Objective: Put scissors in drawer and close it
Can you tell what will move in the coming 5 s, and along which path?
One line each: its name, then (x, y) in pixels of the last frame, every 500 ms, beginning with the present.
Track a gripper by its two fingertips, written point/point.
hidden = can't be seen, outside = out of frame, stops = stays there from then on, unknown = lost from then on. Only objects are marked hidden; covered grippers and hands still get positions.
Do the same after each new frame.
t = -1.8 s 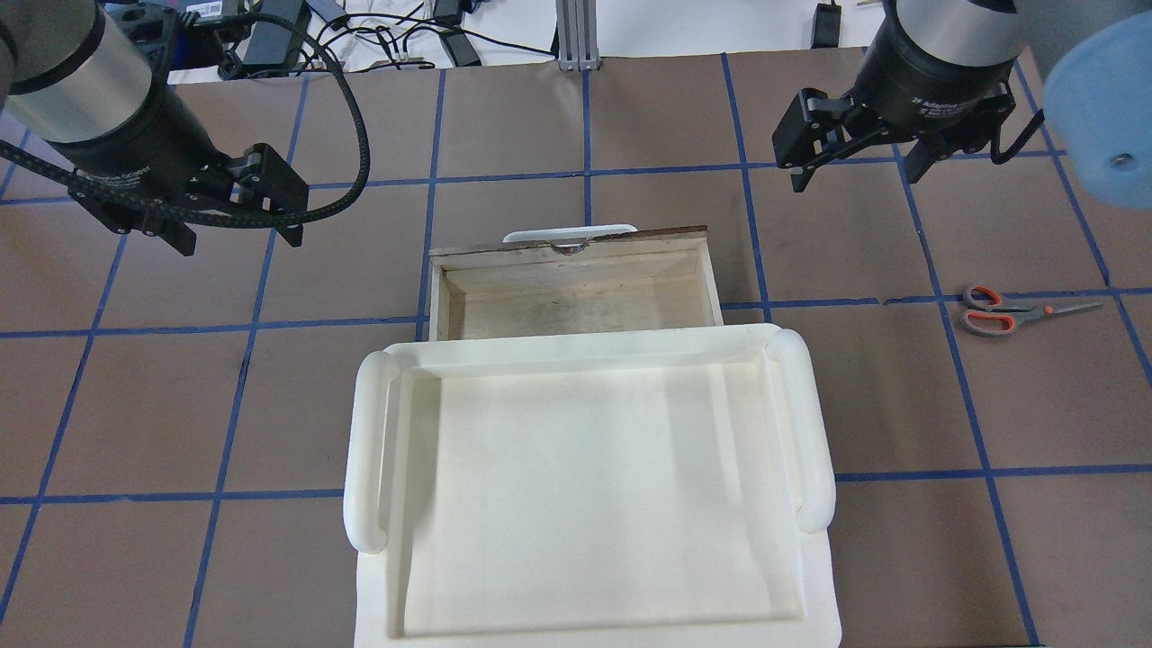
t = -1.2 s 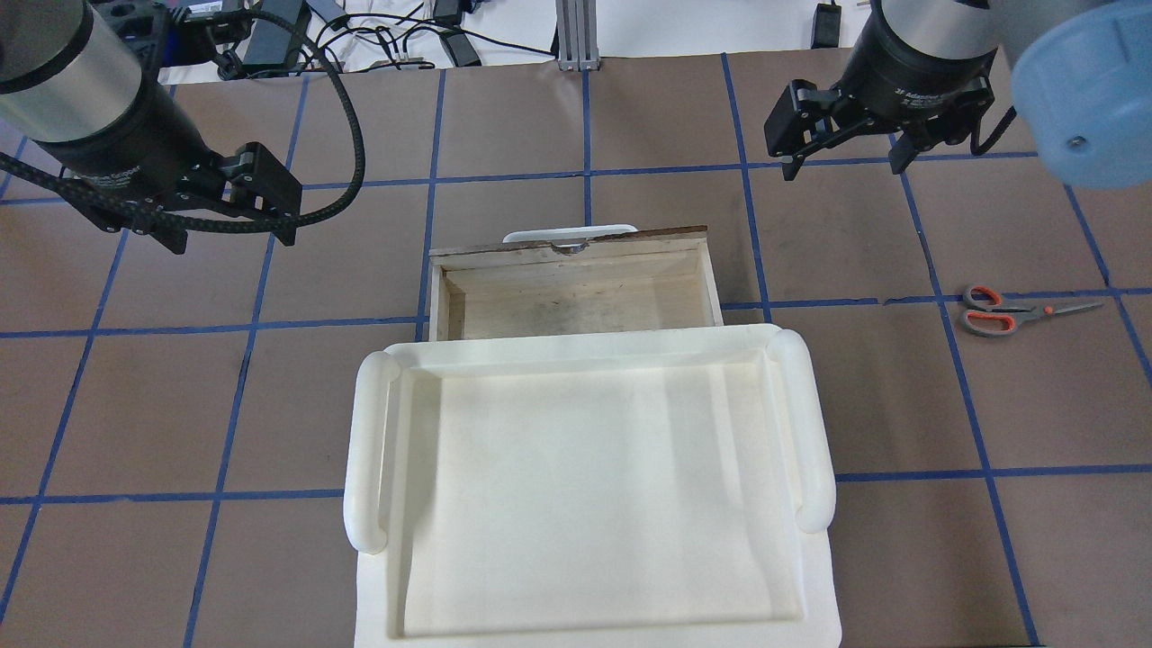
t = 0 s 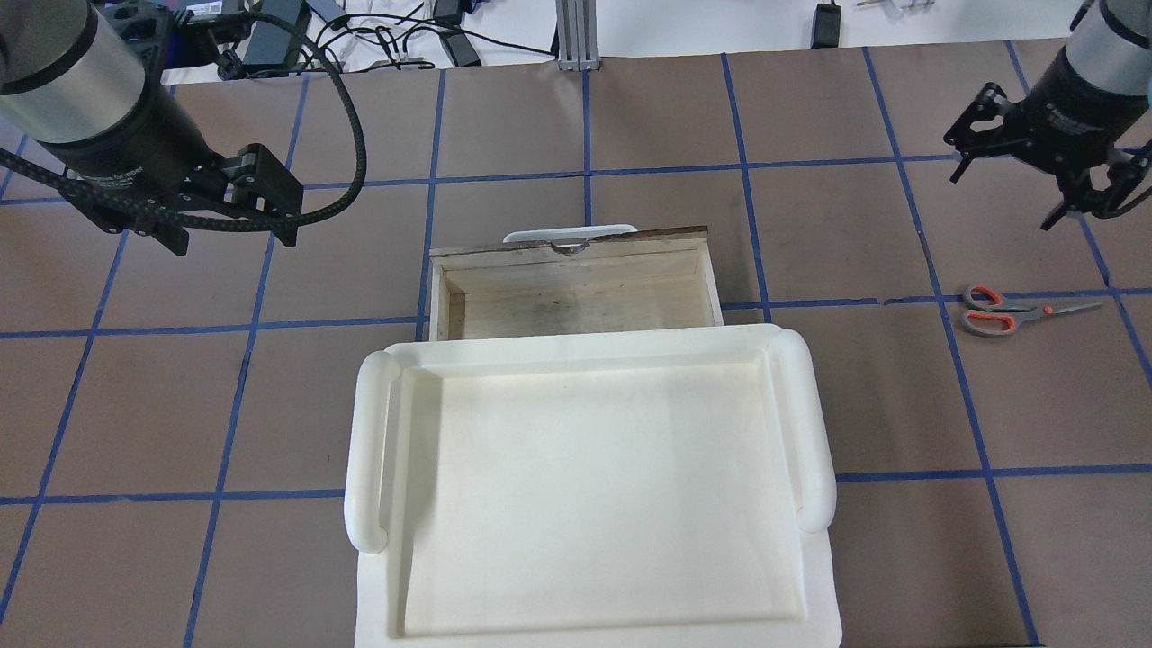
robot's left gripper: (189, 245)/(290, 236) (184, 247)/(286, 239) (189, 260)/(290, 250) (191, 270)/(291, 258) (195, 281)/(294, 271) (207, 282)/(304, 269) (214, 285)/(310, 272) (210, 295)/(306, 282) (208, 311)/(304, 297) (210, 319)/(305, 306) (210, 320)/(305, 307)
robot's right gripper: (957, 176)/(1040, 219) (1033, 212)/(1092, 266) (1033, 235)/(1066, 287) (1015, 264)/(1039, 310) (1009, 268)/(1033, 313) (1007, 275)/(1030, 315) (1010, 278)/(1029, 312) (1011, 285)/(1027, 313) stops

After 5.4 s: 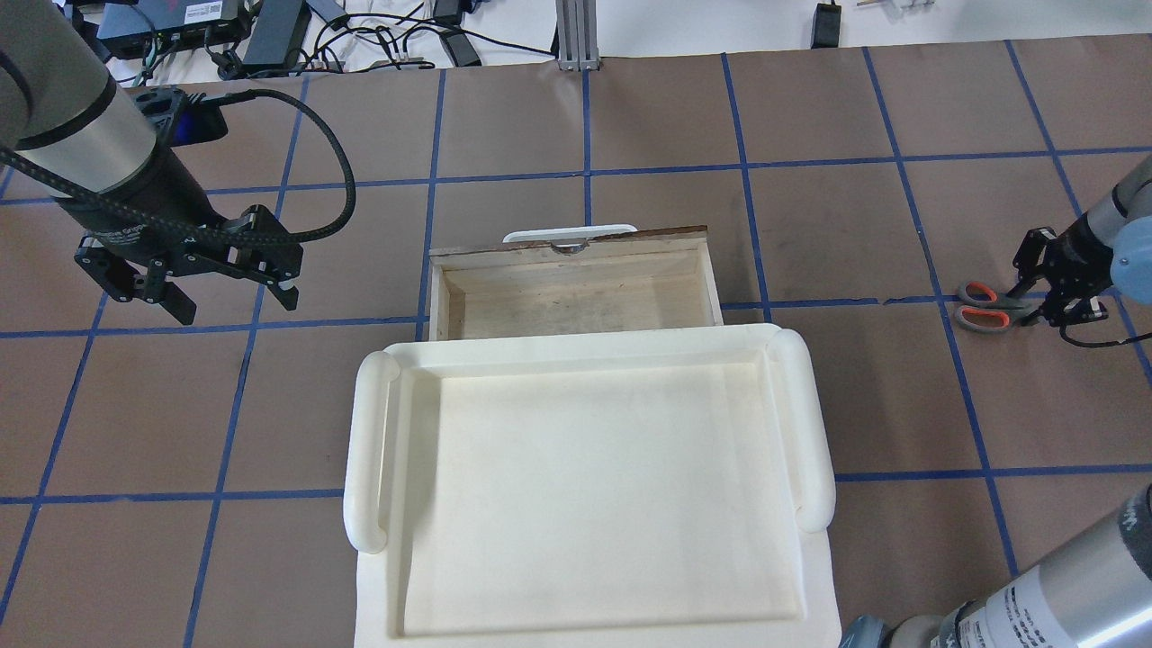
orange and grey scissors: (1019, 306) (1017, 308) (1024, 296) (962, 257) (896, 216) (810, 198) (682, 233) (581, 264) (565, 284) (561, 299) (560, 313)
robot's right gripper: (1013, 298)/(1028, 323) (1014, 300)/(1025, 319) (1019, 287)/(1029, 306) (1016, 248)/(1027, 267) (955, 194)/(966, 216) (806, 187)/(815, 210) (657, 226)/(661, 251) (587, 258)/(589, 282) (574, 279)/(575, 302) (574, 293)/(575, 316) (574, 310)/(575, 333)

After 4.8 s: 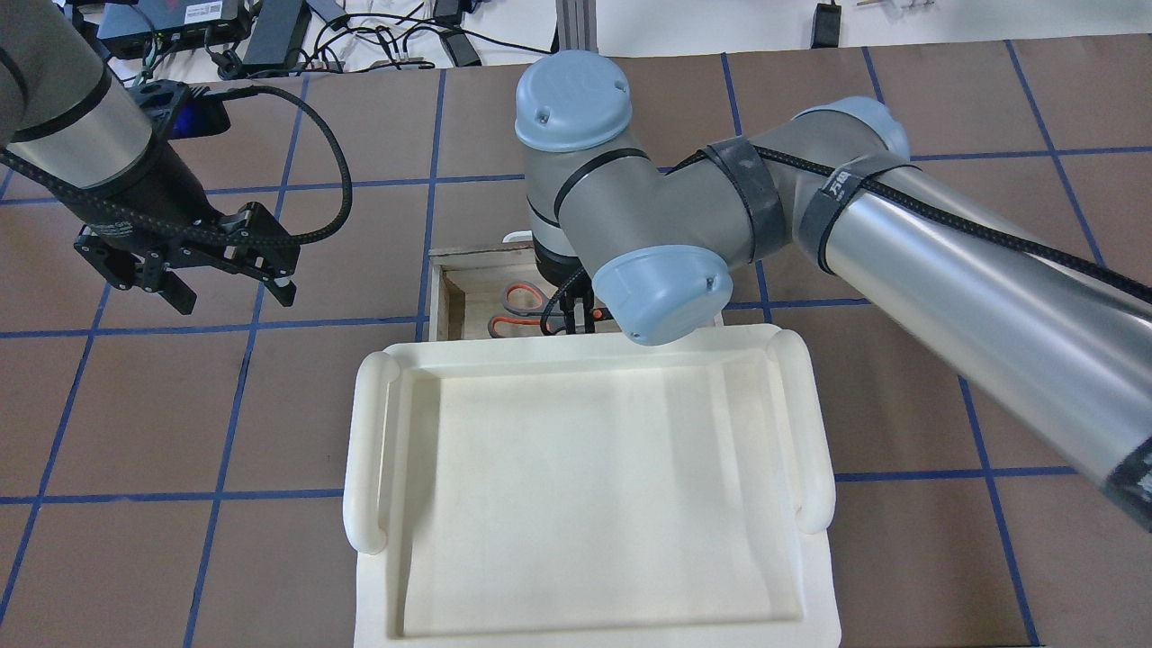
robot's left gripper: (194, 306)/(288, 298) (197, 303)/(289, 295) (196, 304)/(289, 296) (196, 304)/(289, 297) (194, 306)/(288, 297) (196, 306)/(290, 297) (200, 299)/(292, 290) (205, 275)/(297, 267) (263, 224)/(352, 224) (362, 193)/(444, 200) (420, 167)/(494, 174)
robot's right gripper: (574, 307)/(576, 330) (575, 315)/(577, 338) (569, 323)/(571, 346) (562, 318)/(564, 340) (559, 312)/(562, 351) (554, 264)/(563, 334) (620, 210)/(650, 279) (743, 165)/(804, 222) (815, 143)/(902, 177) (808, 150)/(906, 162) (783, 164)/(880, 166)

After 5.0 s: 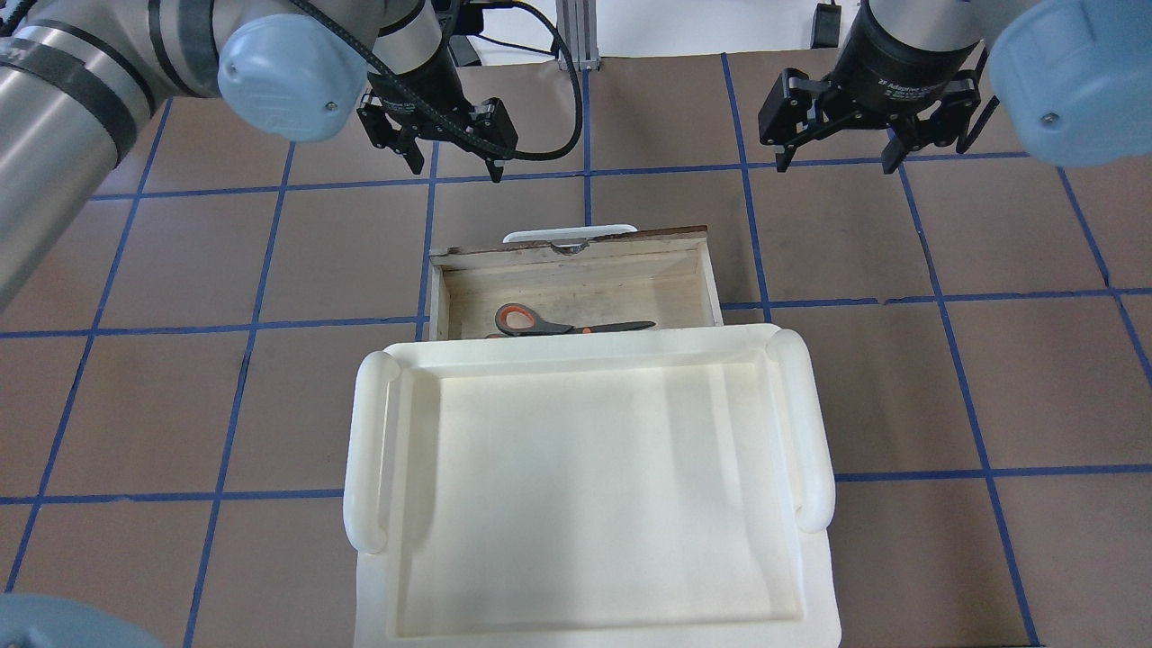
orange and grey scissors: (563, 328) (563, 328) (563, 328) (563, 328) (563, 328) (562, 337) (562, 349) (562, 356) hidden hidden hidden
wooden drawer with white handle: (574, 306) (574, 306) (574, 306) (574, 306) (574, 306) (574, 316) (576, 327) (578, 341) (580, 356) (579, 374) (578, 391)
robot's left gripper: (420, 167)/(493, 174) (463, 180)/(531, 178) (499, 207)/(563, 197) (498, 229)/(563, 213) (493, 244)/(558, 227) (489, 252)/(556, 235) (486, 264)/(554, 247) (483, 276)/(552, 260) (486, 296)/(556, 279) (486, 321)/(556, 304) (481, 346)/(552, 329)

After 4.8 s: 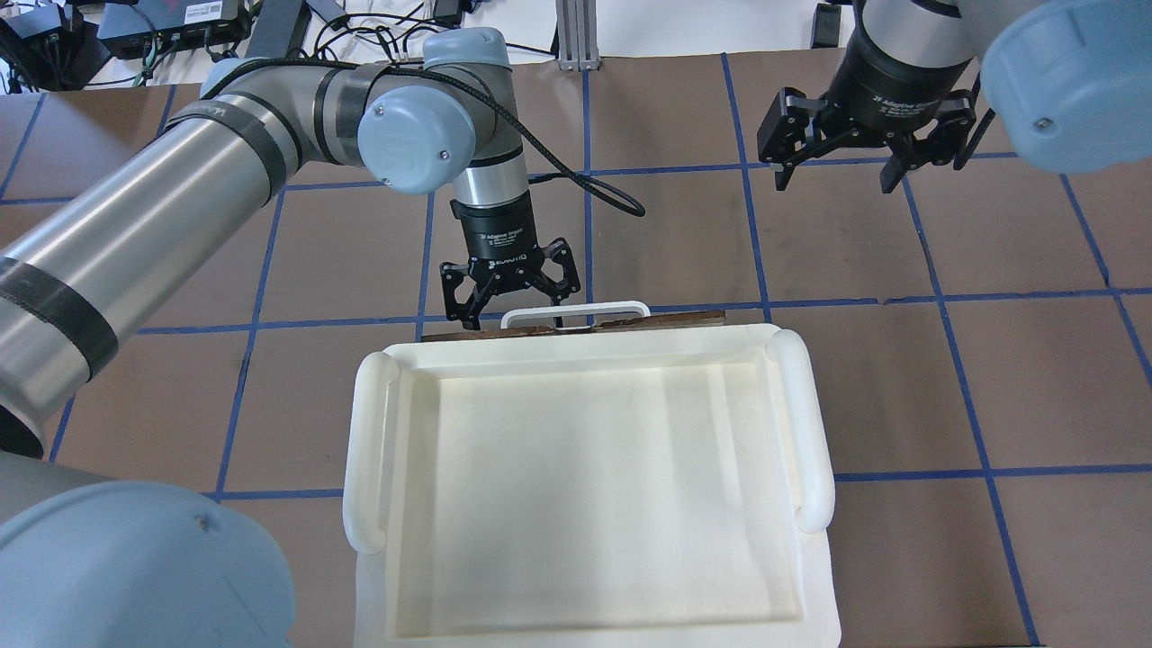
wooden drawer with white handle: (578, 389) (579, 396) (580, 407) (580, 416) hidden hidden hidden hidden hidden hidden hidden
robot's left gripper: (482, 341)/(553, 324) (478, 353)/(549, 337) (478, 364)/(550, 349) (475, 374)/(548, 360) (474, 377)/(548, 364) (475, 384)/(549, 371) (476, 388)/(551, 375) (469, 362)/(543, 347) (450, 278)/(523, 261) (352, 175)/(431, 165) (248, 127)/(336, 122)

